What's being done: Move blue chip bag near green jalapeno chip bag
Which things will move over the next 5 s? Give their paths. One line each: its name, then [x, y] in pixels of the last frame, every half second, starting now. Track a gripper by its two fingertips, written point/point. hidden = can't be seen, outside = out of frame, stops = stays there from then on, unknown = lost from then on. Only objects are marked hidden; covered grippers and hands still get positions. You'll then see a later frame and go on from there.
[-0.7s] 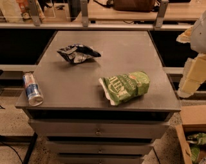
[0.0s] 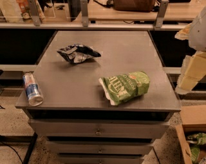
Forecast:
blue chip bag: [79, 53] [79, 53] [79, 53] [79, 53] [79, 53] [79, 53] [79, 53] [79, 54] [79, 55] [87, 54] [99, 52]
robot gripper: [180, 93]/[175, 37] [160, 81]/[150, 31] [136, 70]/[123, 27] [120, 67]/[108, 27] [103, 63]/[92, 27] [93, 64]/[85, 30] [83, 63]/[80, 39] [77, 62]/[77, 47] [78, 61]/[78, 49] [86, 58]/[86, 47] [98, 56]/[98, 44]

